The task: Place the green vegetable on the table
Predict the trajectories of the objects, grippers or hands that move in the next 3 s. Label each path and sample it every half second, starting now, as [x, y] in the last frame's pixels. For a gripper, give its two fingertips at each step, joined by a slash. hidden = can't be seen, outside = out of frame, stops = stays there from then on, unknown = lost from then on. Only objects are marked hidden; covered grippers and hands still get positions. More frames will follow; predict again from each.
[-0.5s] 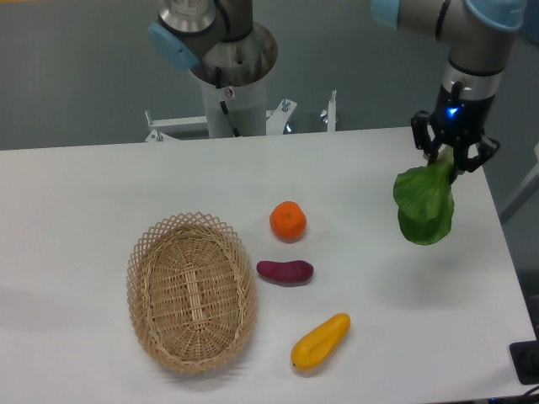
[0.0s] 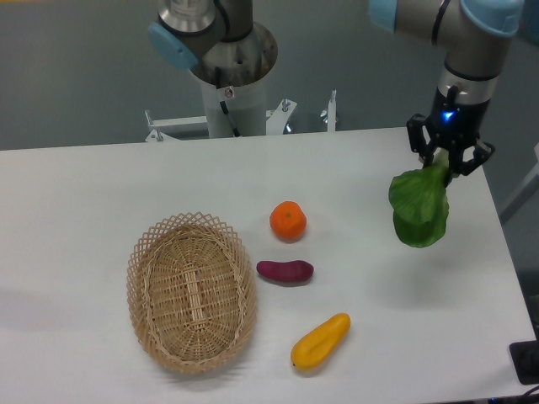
green leafy bok choy: [420, 204] [405, 240] [390, 272] [378, 286] [371, 289] stops
gripper: [448, 183]/[426, 173] [431, 201]/[410, 192] [413, 254]/[391, 245] [399, 264]/[379, 255] [407, 265]/[368, 247] [442, 258]/[395, 241] [470, 214]/[421, 194]

